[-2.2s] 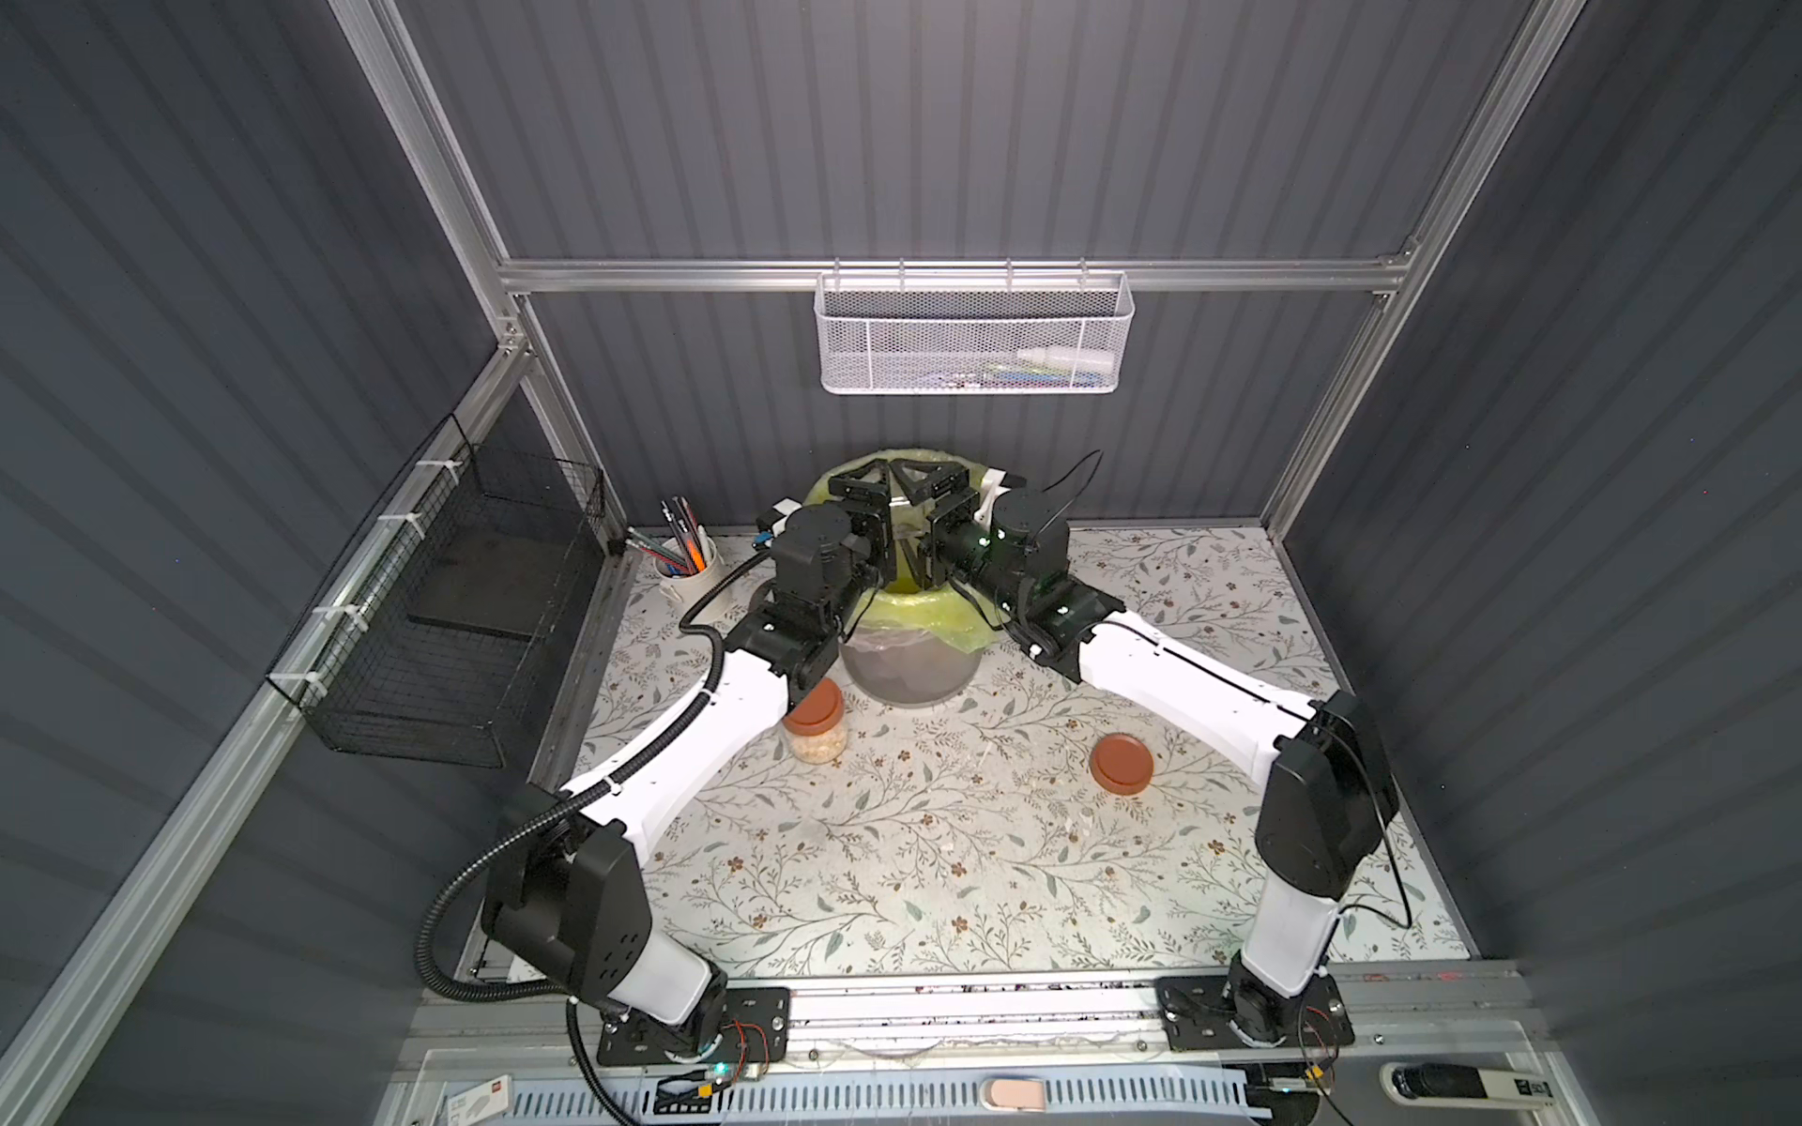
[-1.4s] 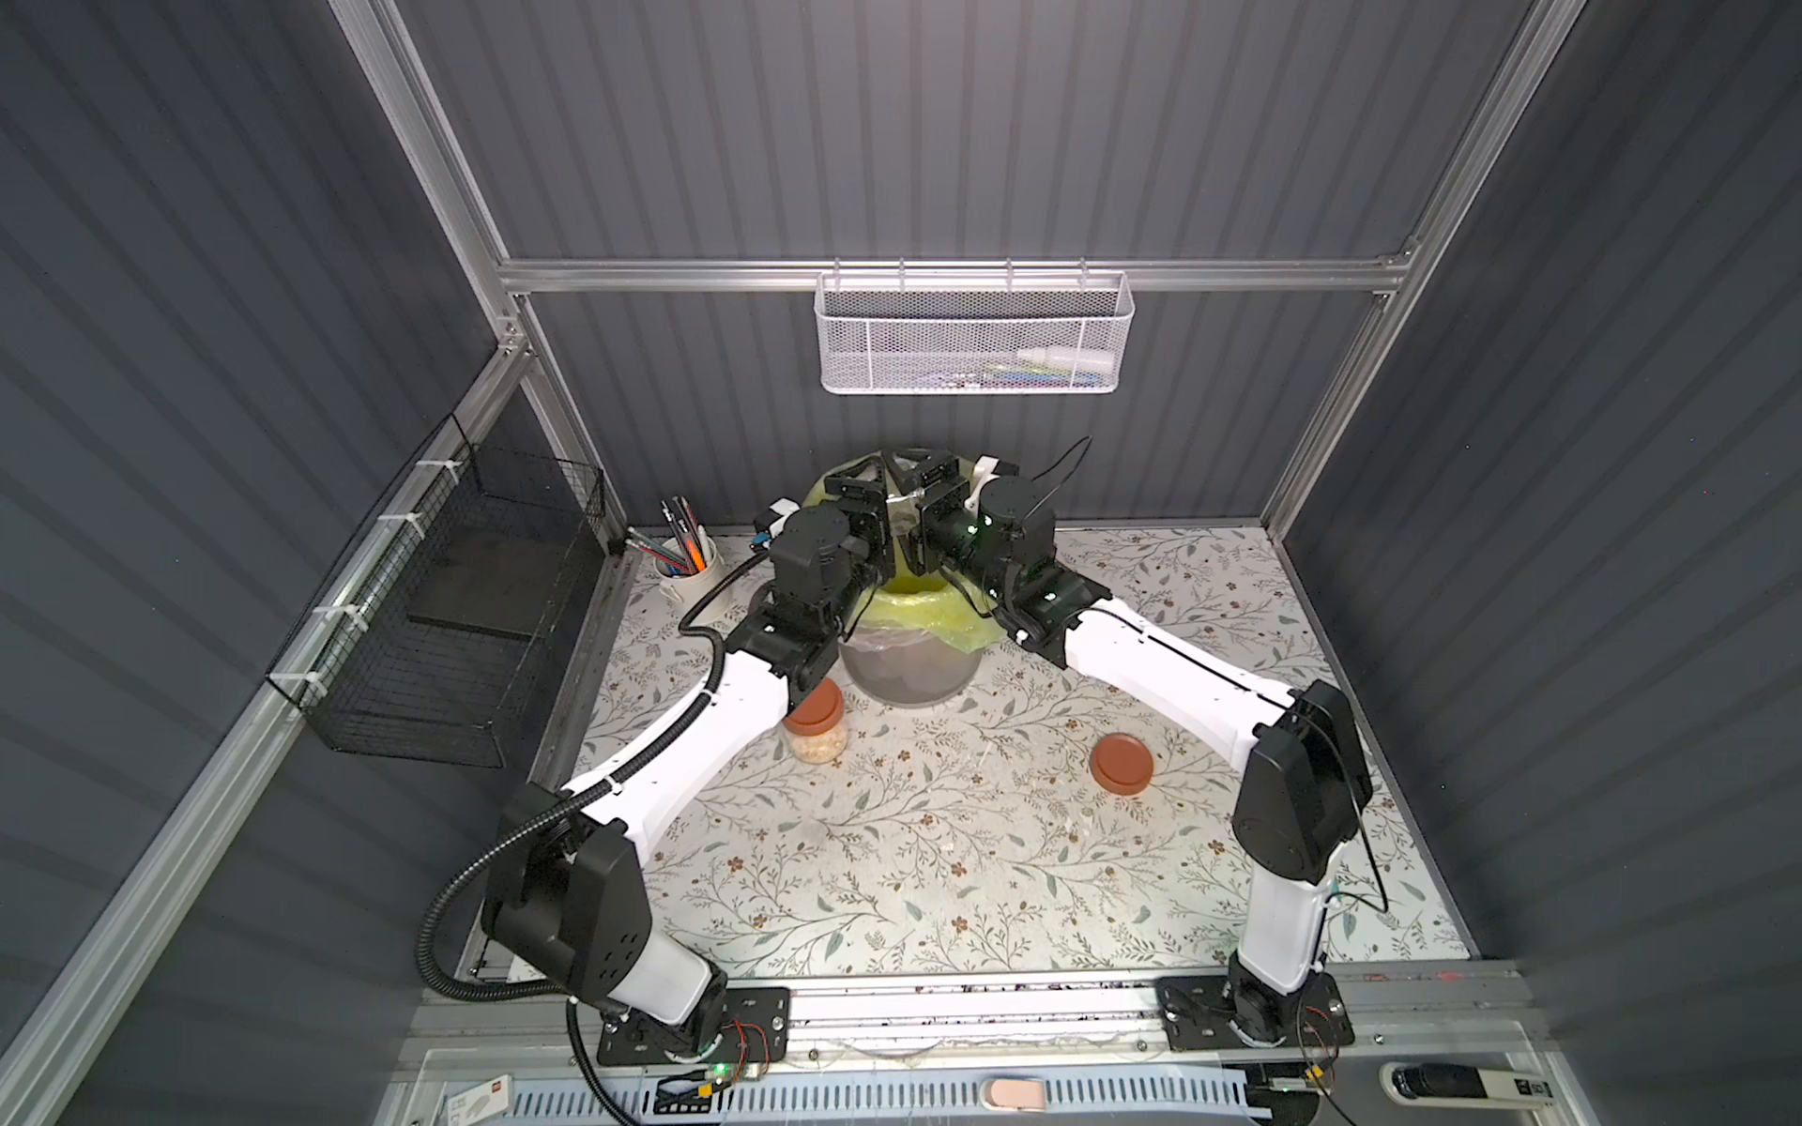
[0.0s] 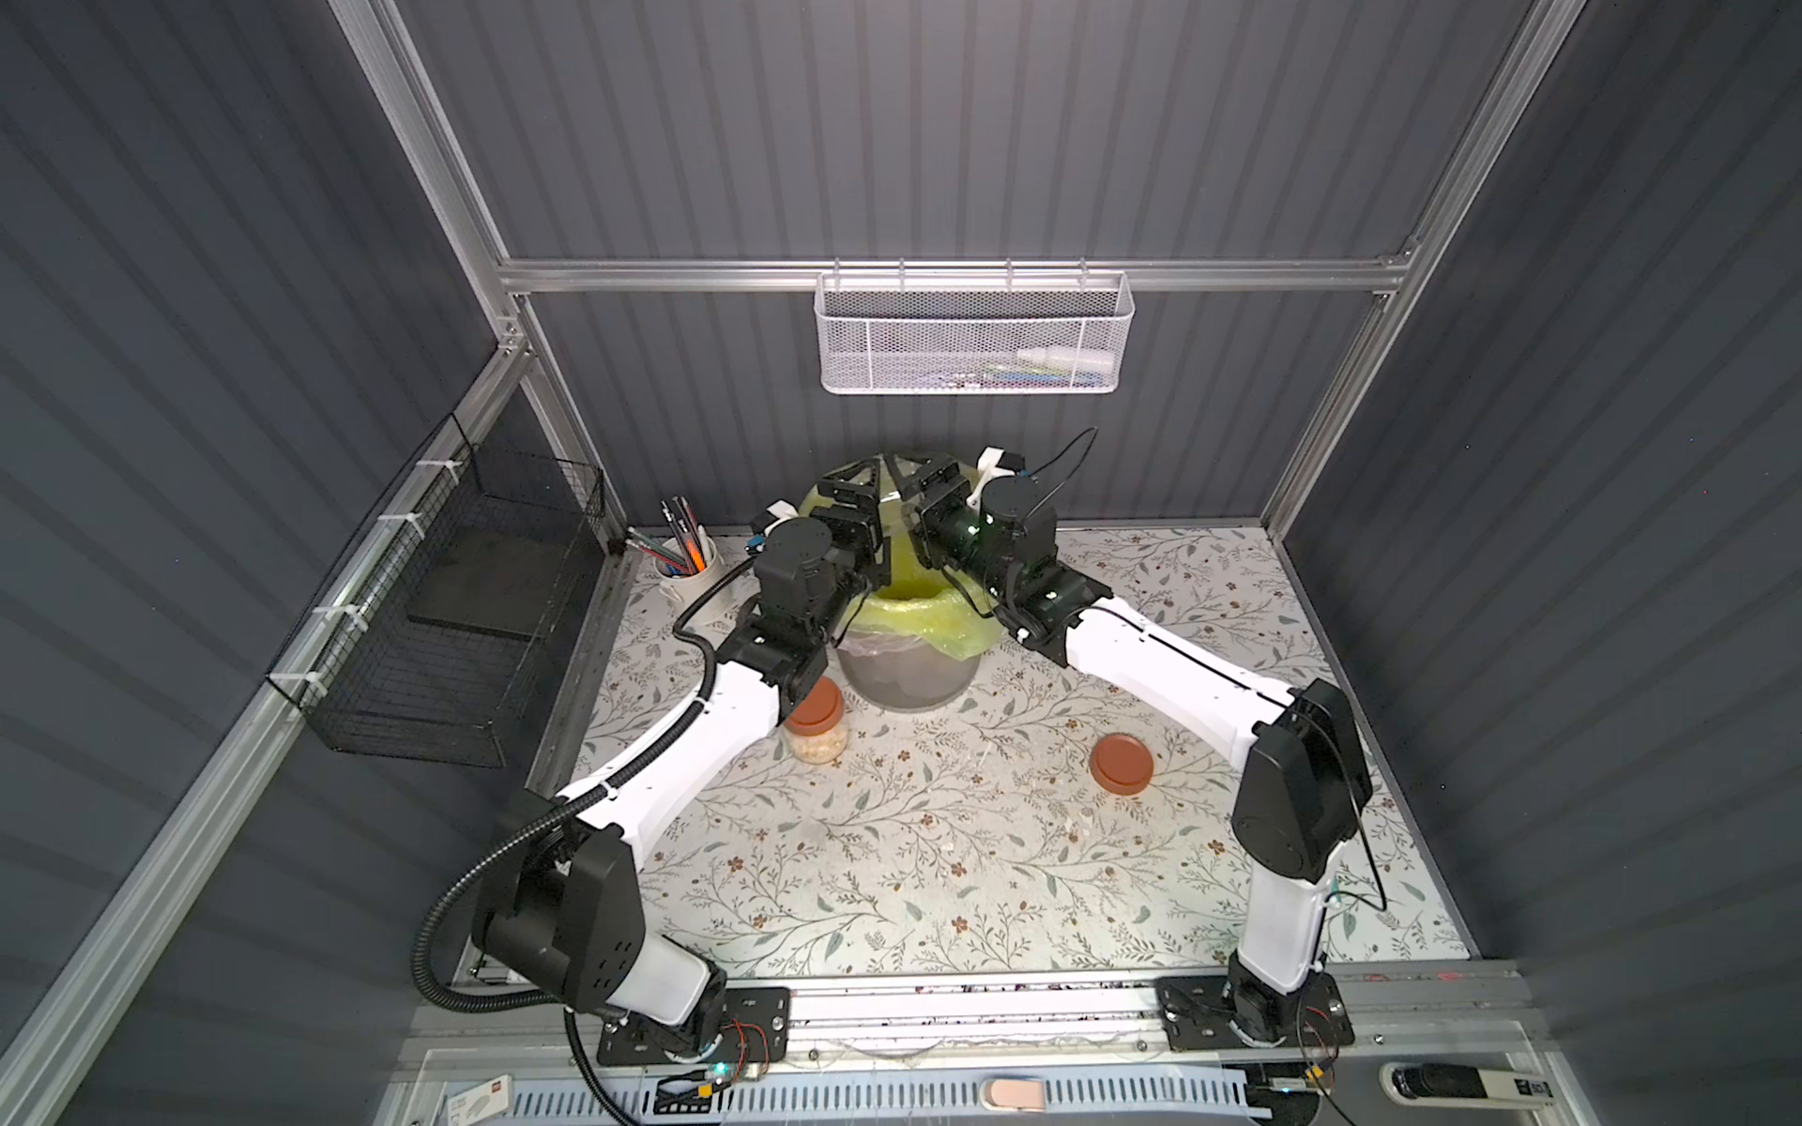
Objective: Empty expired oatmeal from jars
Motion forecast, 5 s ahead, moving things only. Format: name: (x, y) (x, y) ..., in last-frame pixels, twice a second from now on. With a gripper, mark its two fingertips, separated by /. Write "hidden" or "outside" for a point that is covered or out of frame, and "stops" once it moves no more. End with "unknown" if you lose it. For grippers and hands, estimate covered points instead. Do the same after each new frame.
clear glass jar: (901, 504) (937, 476) (1009, 494) (1078, 557) (1105, 640) (1128, 706) (1136, 699) (1129, 681) stops
robot's left gripper: (882, 524)/(872, 461) (894, 496)/(888, 432) (872, 467)/(880, 404) (844, 502)/(876, 447) (810, 612)/(853, 566) (796, 664)/(849, 628) (786, 680)/(848, 656) stops
robot's right gripper: (889, 454)/(903, 503) (935, 420)/(945, 471) (1051, 435)/(1059, 486) (1109, 538)/(1125, 586) (1120, 635)/(1149, 680) (1127, 659)/(1180, 694) (1135, 651)/(1196, 683) (1126, 637)/(1184, 668) (1122, 648)/(1179, 677) stops

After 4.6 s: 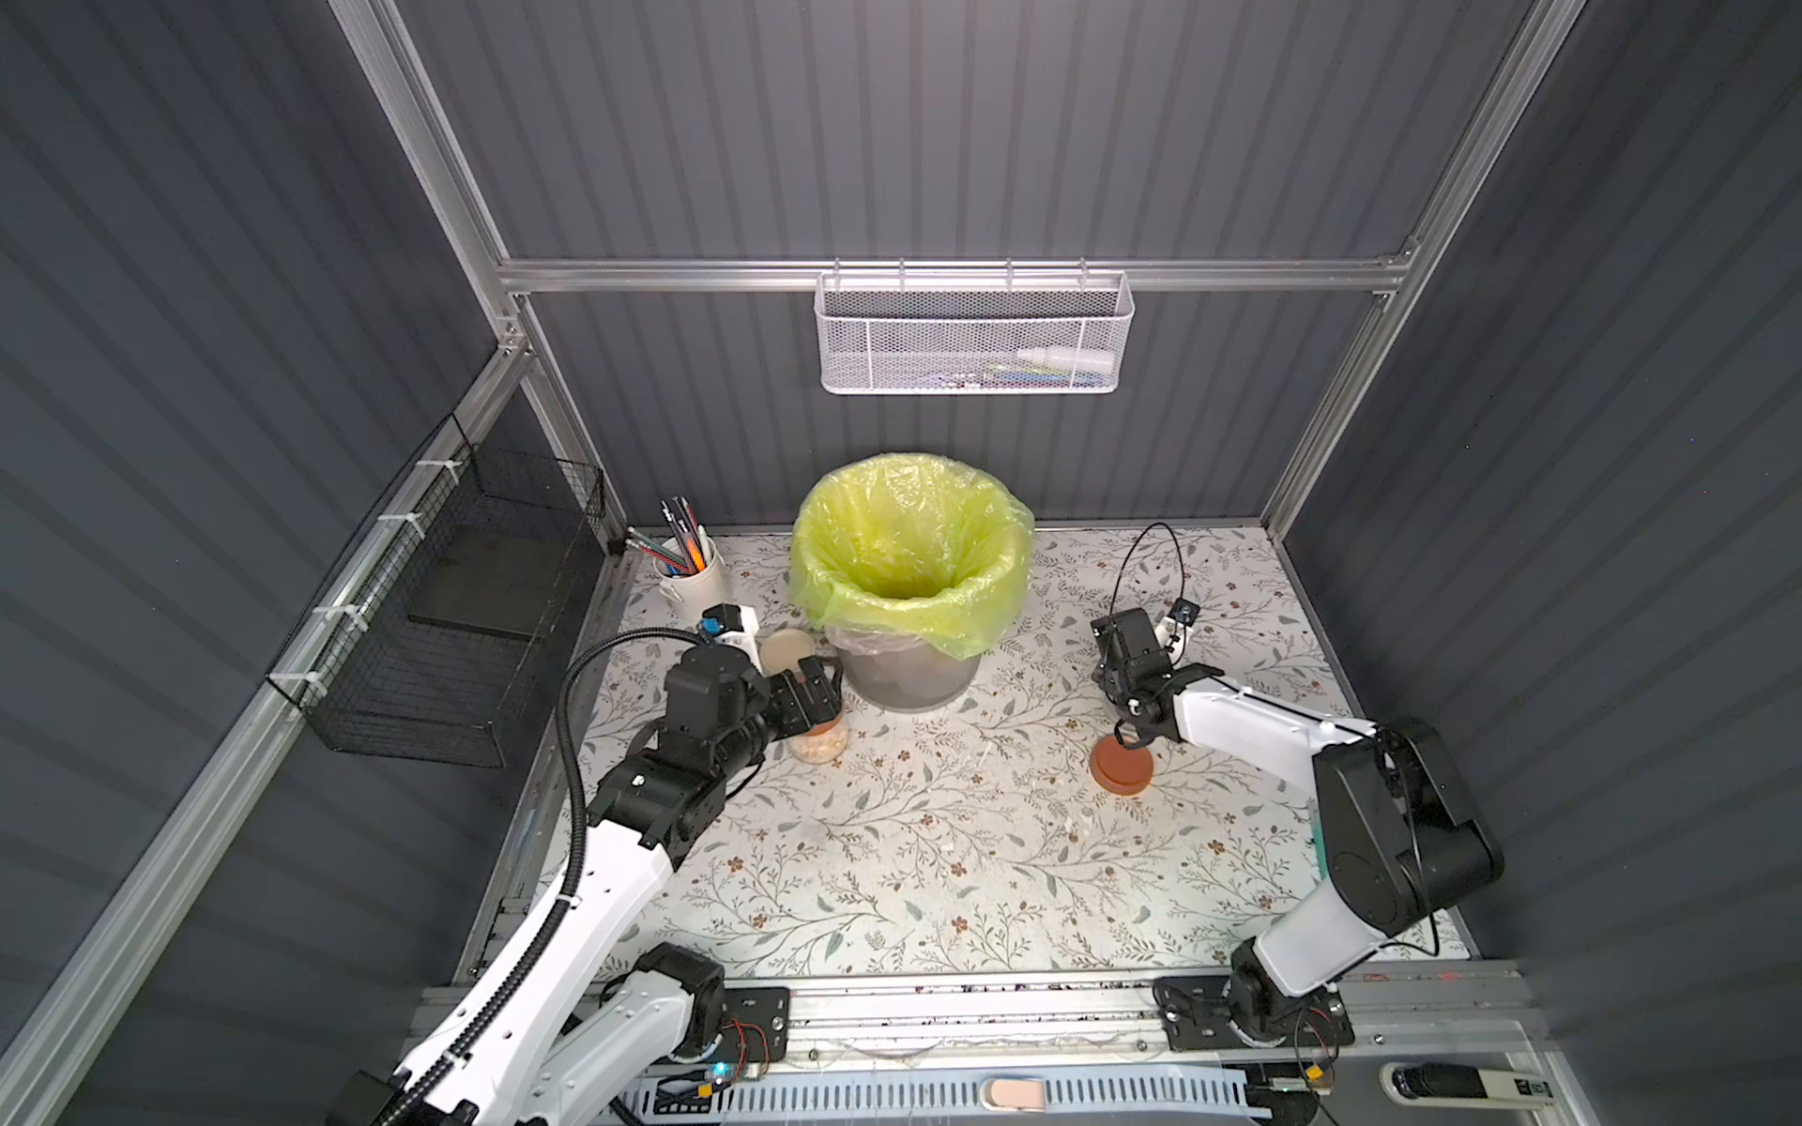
robot's left gripper: (774, 685)/(839, 665) (783, 680)/(846, 661) (780, 680)/(843, 660) (771, 687)/(836, 668) (759, 695)/(827, 674) (732, 707)/(805, 682) (695, 719)/(771, 689) (676, 736)/(753, 703) (671, 748)/(748, 713) stops
robot's right gripper: (1123, 658)/(1179, 686) (1121, 662)/(1178, 688) (1117, 661)/(1173, 687) (1106, 658)/(1170, 686) (1106, 630)/(1175, 657) (1075, 630)/(1148, 645) (928, 737)/(993, 710) (822, 737)/(880, 697) (782, 728)/(838, 686) (769, 728)/(825, 687) (769, 719)/(822, 684)

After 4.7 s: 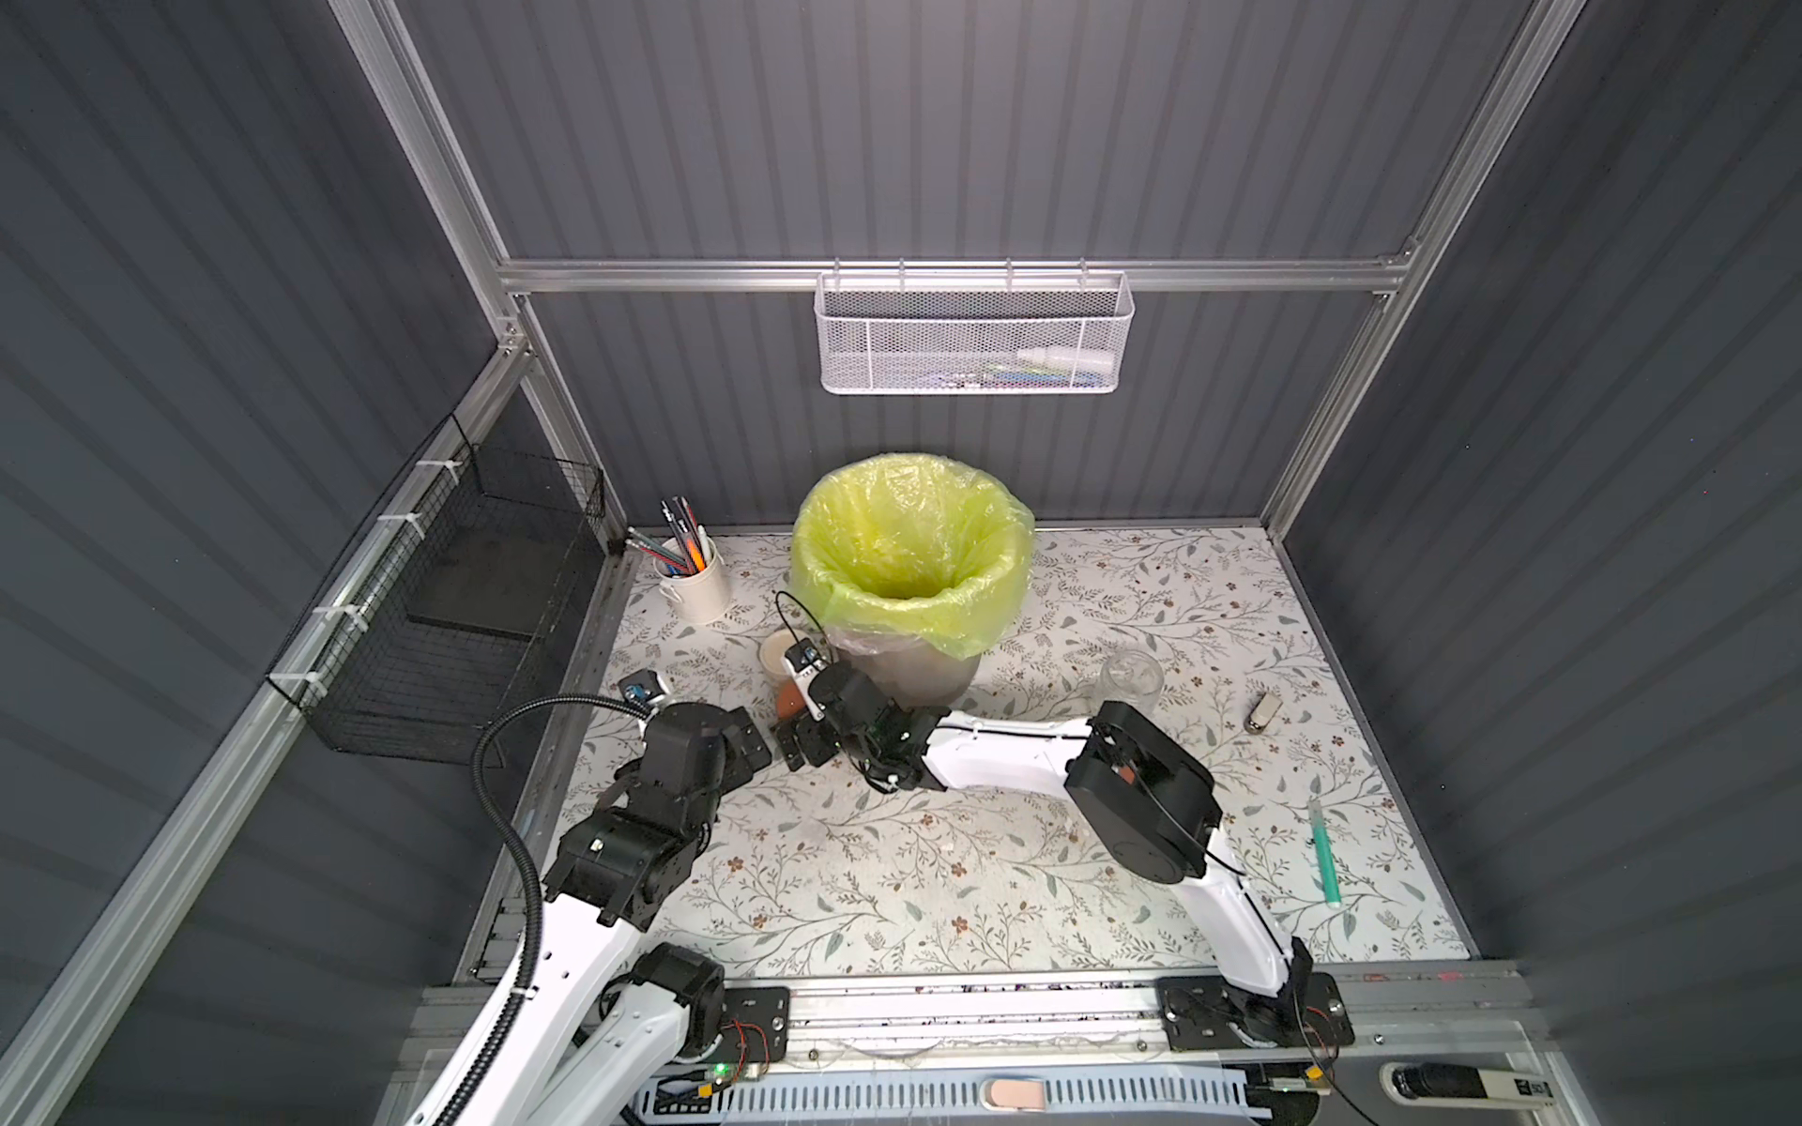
oatmeal jar with orange lid: (805, 715) (805, 713) (818, 725) (858, 751) (938, 748) (1004, 742) (1044, 733) stops
robot's left gripper: (666, 756)/(743, 718) (662, 757)/(739, 718) (662, 754)/(740, 719) (704, 727)/(781, 708) (773, 710)/(841, 713) (857, 732)/(918, 758) (950, 760)/(1004, 819) (992, 743)/(1045, 808) (1008, 728)/(1062, 795) stops
robot's right gripper: (769, 729)/(825, 689) (769, 717)/(821, 683) (770, 717)/(821, 685) (811, 755)/(863, 720) (893, 752)/(952, 724) (981, 711)/(1045, 697) (1014, 709)/(1076, 704) (1007, 718)/(1066, 715) stops

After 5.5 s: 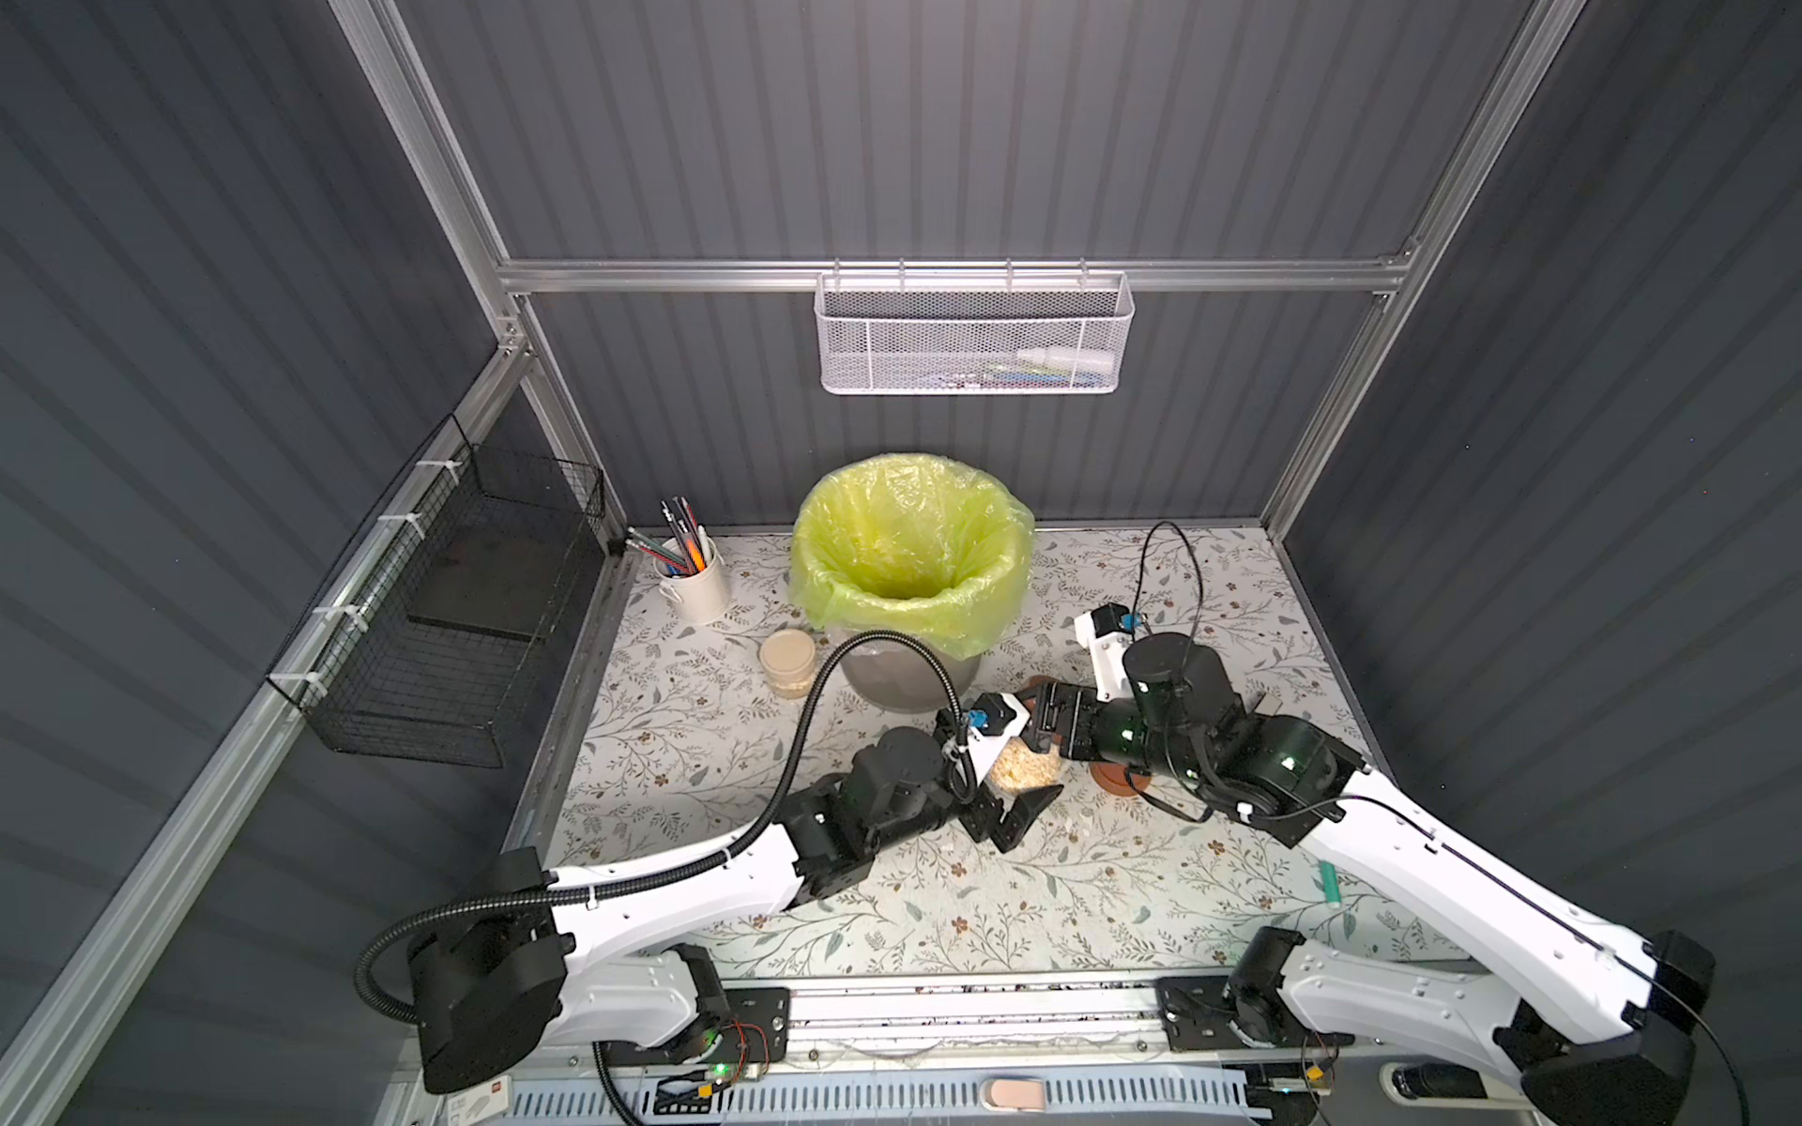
robot's right gripper: (1003, 703)/(1056, 710) (1002, 705)/(1054, 714) (1003, 703)/(1055, 712) (1006, 702)/(1060, 713) (1011, 696)/(1067, 709) (1021, 693)/(1079, 708) (1063, 669)/(1118, 704) (1039, 696)/(1099, 737) (1030, 707)/(1092, 746) (1020, 724)/(1083, 757) (1020, 736)/(1078, 763)

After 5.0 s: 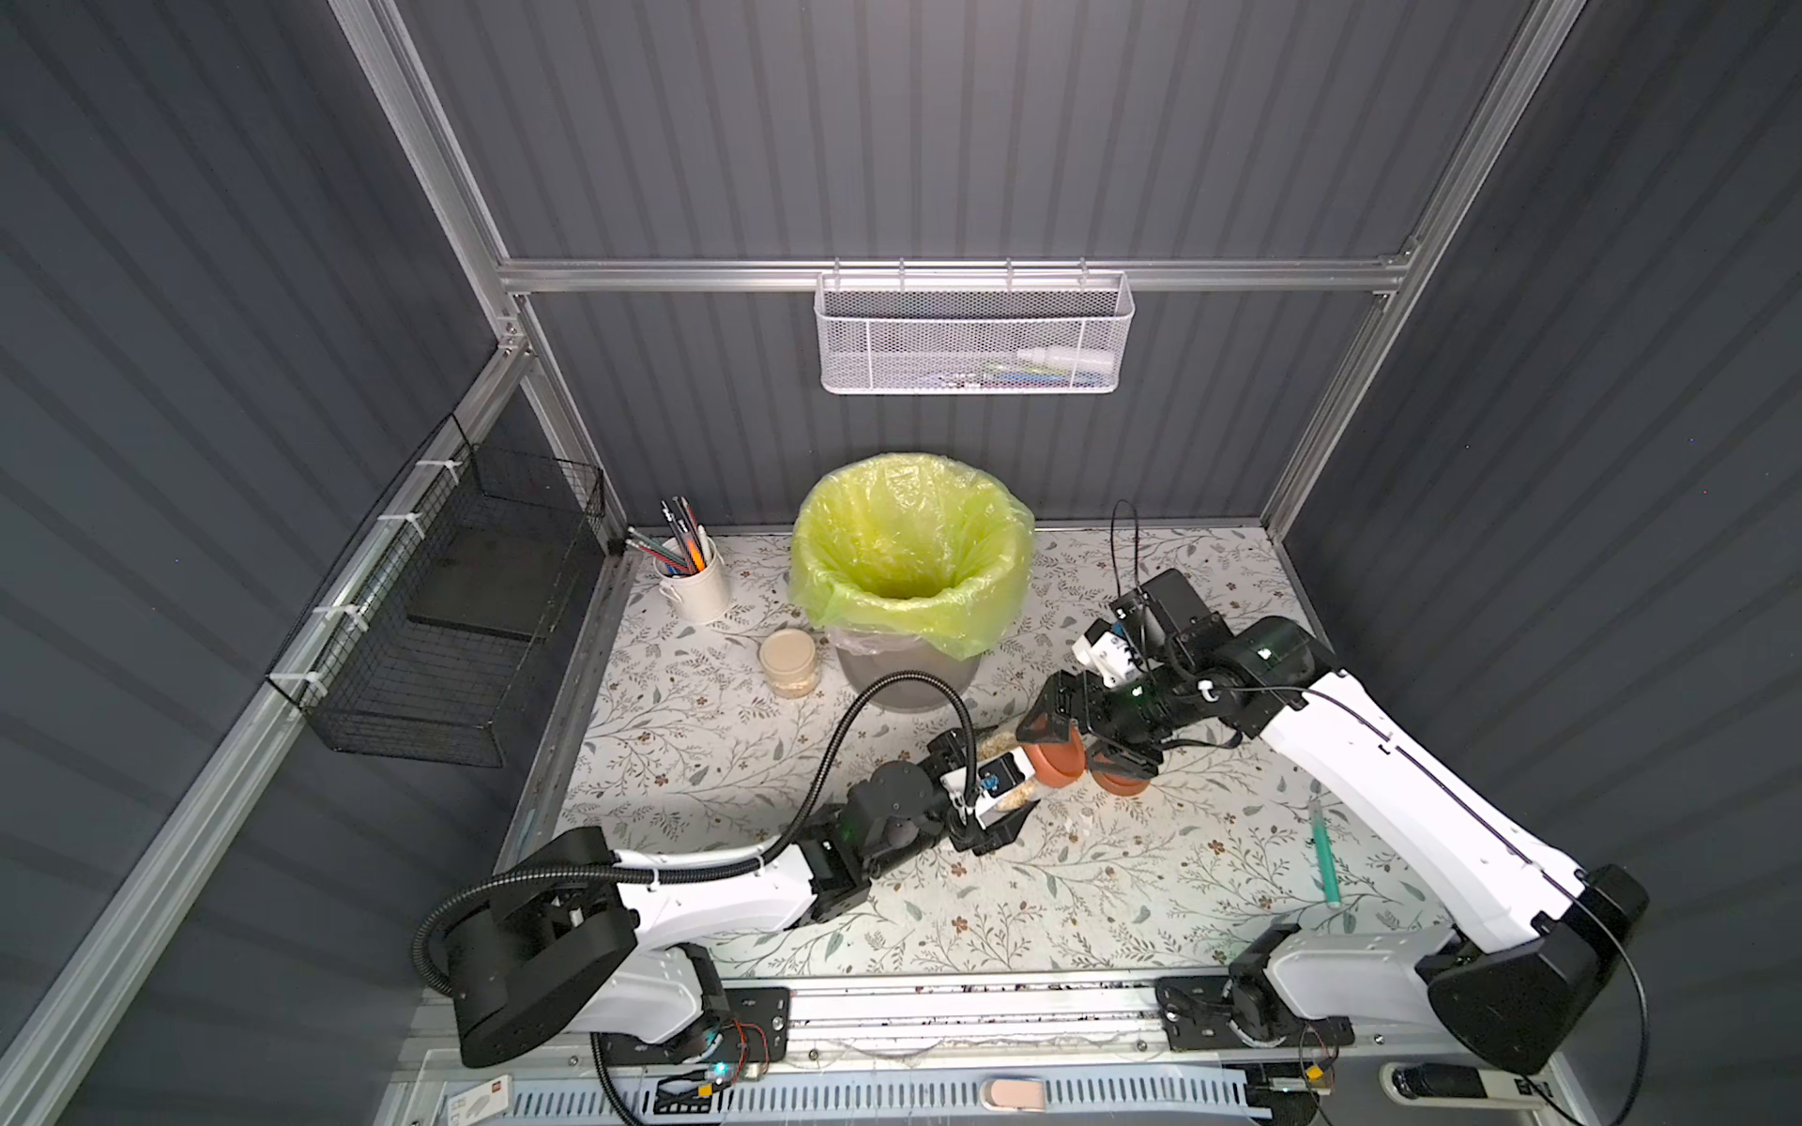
robot's right gripper: (1020, 736)/(1078, 763) (1018, 738)/(1069, 743) (1001, 742)/(1047, 716) (1004, 756)/(1044, 714) (1008, 770)/(1040, 710) (1020, 778)/(1055, 711) (1050, 733)/(1107, 700) (1028, 694)/(1094, 736) (1008, 706)/(1076, 753) (1002, 711)/(1071, 750) (1004, 722)/(1067, 750)

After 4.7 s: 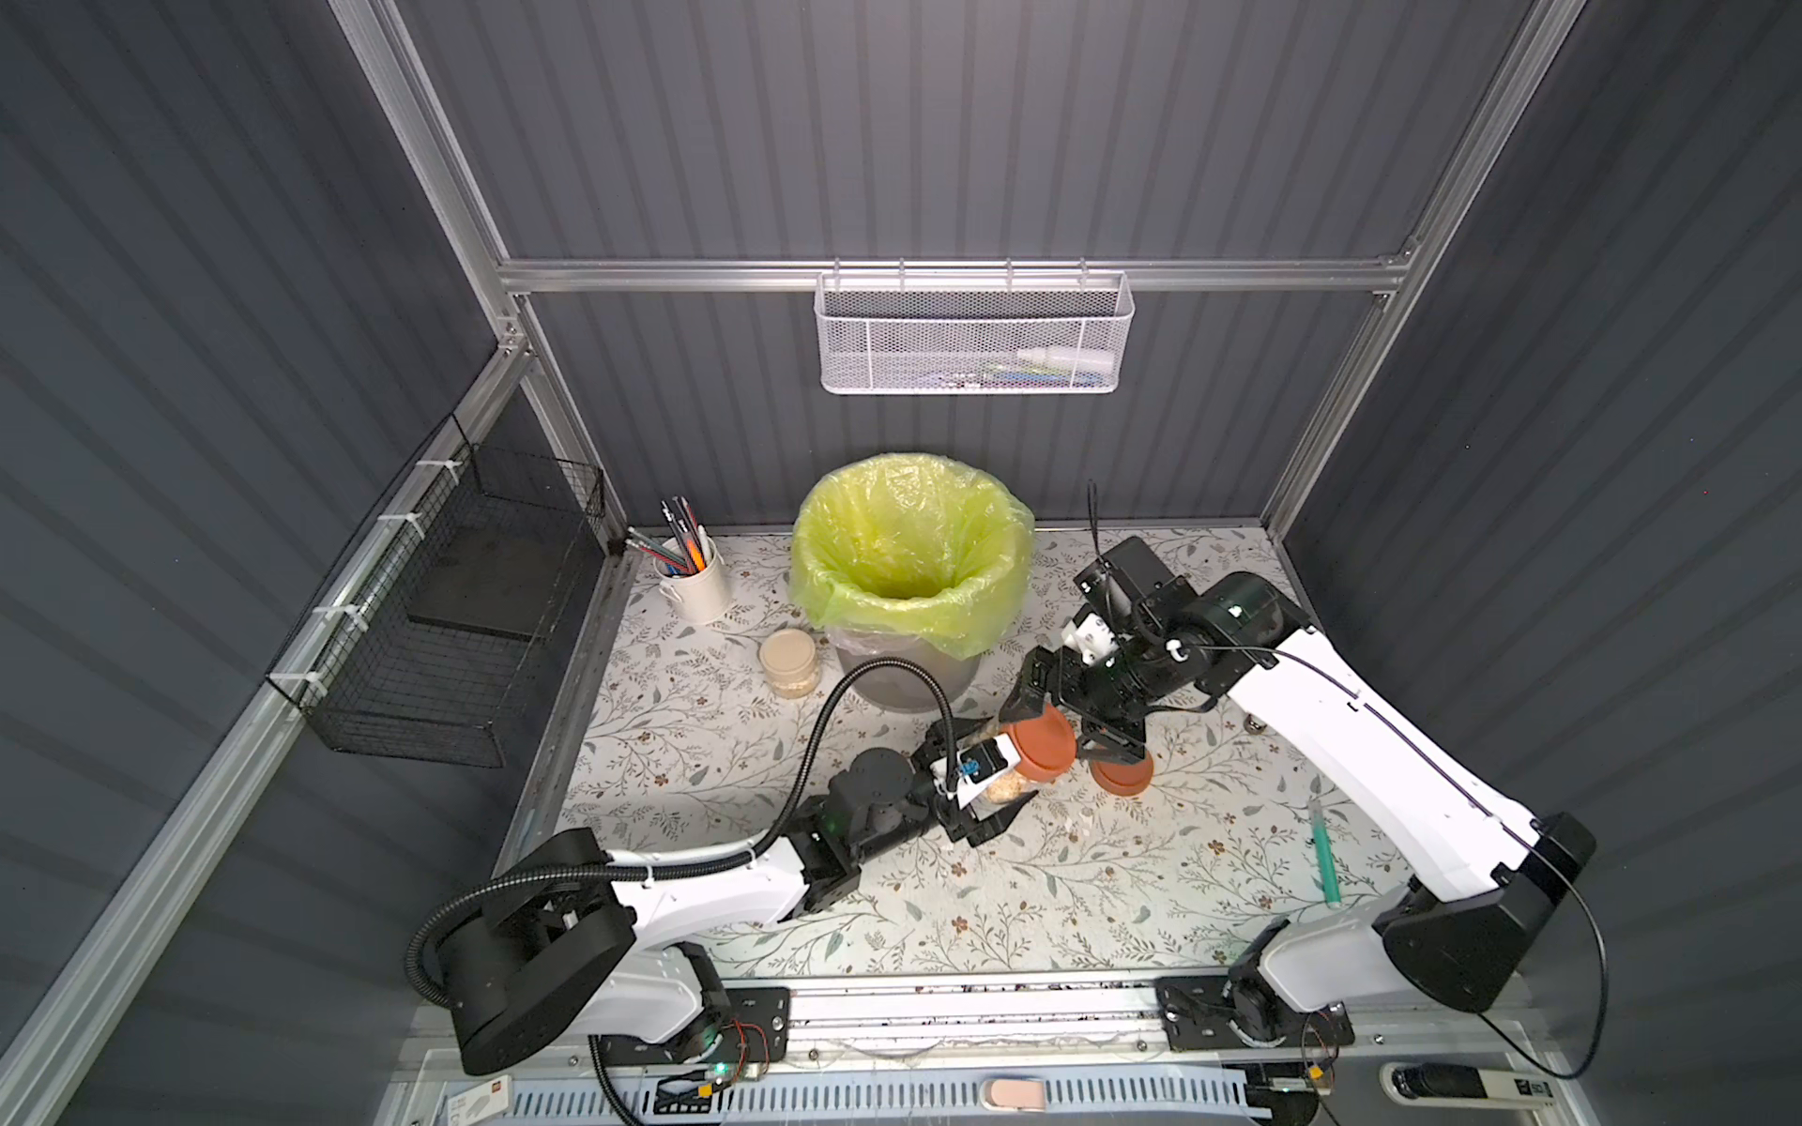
robot's right gripper: (1002, 717)/(1070, 752) (1003, 725)/(1065, 743) (1003, 739)/(1054, 723) (1003, 755)/(1049, 723) (1010, 772)/(1046, 726) (1011, 777)/(1044, 725) (1009, 799)/(1044, 738) (1033, 806)/(1072, 742) (1084, 753)/(1144, 717) (1059, 683)/(1126, 728) (1031, 684)/(1097, 736)

